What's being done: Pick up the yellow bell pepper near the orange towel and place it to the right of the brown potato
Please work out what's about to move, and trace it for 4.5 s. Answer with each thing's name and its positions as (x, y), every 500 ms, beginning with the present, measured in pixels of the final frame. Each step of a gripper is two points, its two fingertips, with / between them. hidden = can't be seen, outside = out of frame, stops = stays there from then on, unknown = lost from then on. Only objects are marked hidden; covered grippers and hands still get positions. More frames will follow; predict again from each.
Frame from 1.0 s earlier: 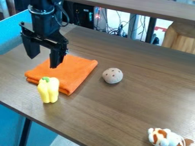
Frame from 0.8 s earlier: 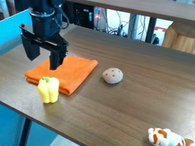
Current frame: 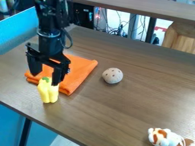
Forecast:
yellow bell pepper: (49, 90) (49, 90) (49, 92) (65, 76) (121, 47) (138, 67) (135, 77) (137, 82) (139, 83) (139, 83)
black robot gripper: (34, 76)/(55, 85) (37, 82)/(54, 91) (43, 85)/(48, 87) (57, 68)/(62, 70) (113, 38)/(118, 40) (131, 58)/(135, 60) (129, 69)/(133, 71) (132, 75)/(136, 77) (129, 72)/(141, 78) (126, 60)/(145, 68)

